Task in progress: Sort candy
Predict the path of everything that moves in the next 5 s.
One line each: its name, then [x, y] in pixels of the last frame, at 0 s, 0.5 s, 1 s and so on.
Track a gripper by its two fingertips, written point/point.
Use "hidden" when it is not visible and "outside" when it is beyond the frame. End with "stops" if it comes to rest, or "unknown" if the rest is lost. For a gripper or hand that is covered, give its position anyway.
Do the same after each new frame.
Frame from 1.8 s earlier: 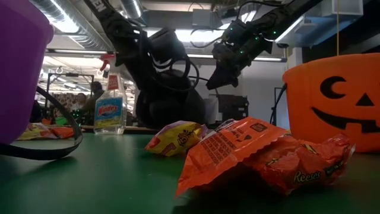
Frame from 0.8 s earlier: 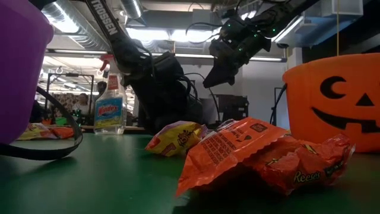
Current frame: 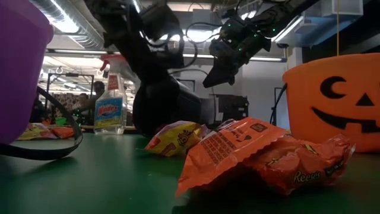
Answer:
robot's left gripper: [172, 103]/[172, 103] [162, 114]/[163, 116] [160, 117]/[164, 121] [156, 122]/[159, 127] [158, 121]/[161, 126] [157, 121]/[161, 126] [166, 119]/[169, 123] [166, 119]/[169, 124] [155, 122]/[157, 128] [138, 132]/[140, 138] [143, 129]/[146, 136]
robot's right gripper: [203, 83]/[204, 86] [202, 83]/[203, 85] [201, 82]/[202, 84] [191, 58]/[192, 60] [186, 81]/[188, 83] [190, 87]/[190, 87] [193, 87]/[195, 87] [185, 61]/[188, 63] [175, 61]/[180, 61] [167, 73]/[172, 73] [167, 85]/[173, 83]

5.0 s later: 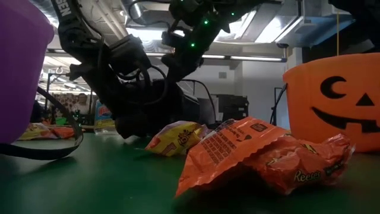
black Halloween bucket: [167, 107] [166, 106] [168, 105] [170, 105] [171, 104] [170, 101] [170, 99] [172, 98] [170, 94] [166, 88] [166, 85]
robot's left gripper: [143, 129]/[146, 136] [155, 119]/[159, 124] [161, 118]/[165, 122] [165, 122]/[170, 125] [163, 116]/[171, 119] [148, 115]/[157, 118] [155, 103]/[164, 105] [154, 101]/[163, 104] [154, 109]/[161, 114] [155, 105]/[163, 112] [157, 108]/[162, 117]
robot's right gripper: [167, 85]/[173, 83] [172, 85]/[173, 85] [169, 77]/[169, 77] [170, 77]/[171, 77] [168, 73]/[168, 73] [169, 71]/[169, 71] [175, 68]/[175, 68] [179, 68]/[179, 68] [168, 60]/[168, 60] [163, 54]/[163, 54] [163, 53]/[163, 53]

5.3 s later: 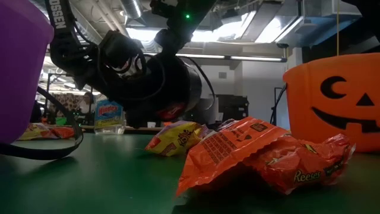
black Halloween bucket: [167, 86] [168, 89] [168, 92] [162, 95] [163, 87] [169, 85] [174, 94] [174, 103] [174, 108] stops
orange wrapped candy: [170, 111] [170, 111] [169, 105] [166, 78] [163, 62] [160, 43] [156, 27] [157, 31] [162, 35] [183, 34] [203, 31]
robot's left gripper: [156, 112]/[160, 120] [157, 115]/[158, 117] [160, 108]/[160, 108] [156, 82]/[156, 82] [150, 67]/[150, 67] [149, 45]/[149, 45] [143, 34]/[143, 34] [147, 39]/[147, 39] [150, 40]/[150, 40] [174, 40]/[174, 40] [194, 37]/[194, 37]
robot's right gripper: [162, 53]/[162, 53] [161, 53]/[161, 53] [167, 60]/[167, 60] [173, 67]/[173, 67] [176, 48]/[176, 48] [181, 57]/[181, 57] [178, 79]/[178, 79] [184, 92]/[185, 93] [190, 73]/[195, 77] [236, 31]/[239, 35] [237, 27]/[236, 32]

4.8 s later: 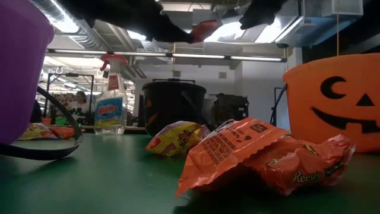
orange wrapped candy: [203, 31] [204, 31] [202, 33] [200, 37] [200, 34] [203, 26] [205, 20] [213, 20] [250, 15] [292, 20] hidden
robot's left gripper: [192, 38]/[192, 38] [192, 40]/[192, 40] [192, 41]/[192, 41] [188, 48]/[188, 48] [188, 49]/[188, 49] [192, 36]/[192, 36] [193, 32]/[193, 32] [188, 31]/[187, 25] [162, 41]/[162, 38] [160, 49]/[161, 46] [158, 52]/[159, 50]
robot's right gripper: [240, 23]/[241, 29] [224, 33]/[223, 35] [205, 32]/[204, 34] [204, 38]/[204, 39] [202, 33]/[203, 37] [201, 23]/[201, 28] [201, 21]/[201, 23] [206, 22]/[206, 23] [244, 11]/[243, 13] [297, 22]/[293, 27] [330, 47]/[326, 53]

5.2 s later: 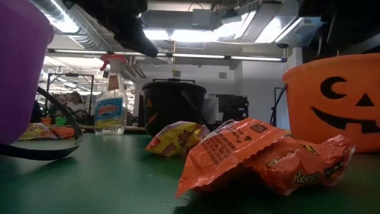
robot's left gripper: [156, 55]/[156, 53] [142, 67]/[142, 66] [92, 94]/[96, 95] [78, 122]/[83, 125] [68, 135]/[74, 136] [70, 133]/[70, 133] [74, 108]/[74, 108] [58, 123]/[66, 125] [52, 133]/[63, 138] [65, 133]/[66, 134] [84, 96]/[84, 96]
robot's right gripper: [330, 46]/[322, 58] [304, 13]/[293, 31] [262, 24]/[252, 36] [240, 5]/[231, 18] [240, 6]/[231, 18] [238, 8]/[231, 19] [236, 6]/[229, 17] stops

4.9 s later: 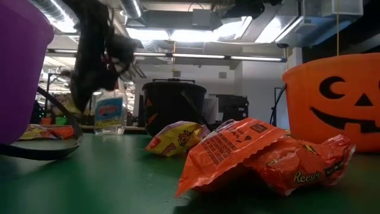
robot's left gripper: [80, 109]/[80, 109] [71, 48]/[71, 48] outside outside outside [95, 6]/[88, 1] outside [121, 3]/outside [124, 8]/outside stops
robot's right gripper: [235, 4]/[228, 16] [234, 4]/[227, 15] [232, 4]/[226, 15] [225, 24]/[218, 36] [210, 58]/[203, 68] [187, 101]/[185, 105] [187, 121]/[190, 121] [189, 125]/[194, 125] [185, 149]/[191, 147] [184, 128]/[186, 129] [181, 126]/[183, 127]

